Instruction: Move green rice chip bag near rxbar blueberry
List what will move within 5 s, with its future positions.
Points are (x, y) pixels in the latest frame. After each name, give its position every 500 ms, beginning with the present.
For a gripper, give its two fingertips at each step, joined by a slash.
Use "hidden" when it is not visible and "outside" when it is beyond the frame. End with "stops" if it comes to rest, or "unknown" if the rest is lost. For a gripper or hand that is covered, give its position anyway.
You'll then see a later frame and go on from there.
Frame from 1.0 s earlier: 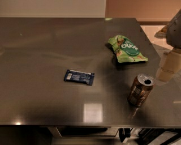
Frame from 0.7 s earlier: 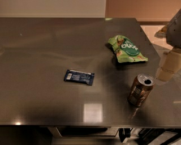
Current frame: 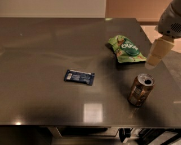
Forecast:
green rice chip bag: (127, 50) (127, 50) (127, 50) (127, 50) (127, 50) (126, 50) (126, 50) (121, 51) (114, 52) (107, 55) (102, 58)
robot gripper: (149, 67)/(156, 29) (142, 60)/(152, 39) (136, 57)/(145, 42) (130, 56)/(138, 43) (124, 55)/(131, 44) (119, 54)/(126, 45) (118, 54)/(123, 46) (116, 52)/(119, 48) (112, 51)/(114, 48) (106, 52)/(107, 49) (101, 55)/(102, 51)

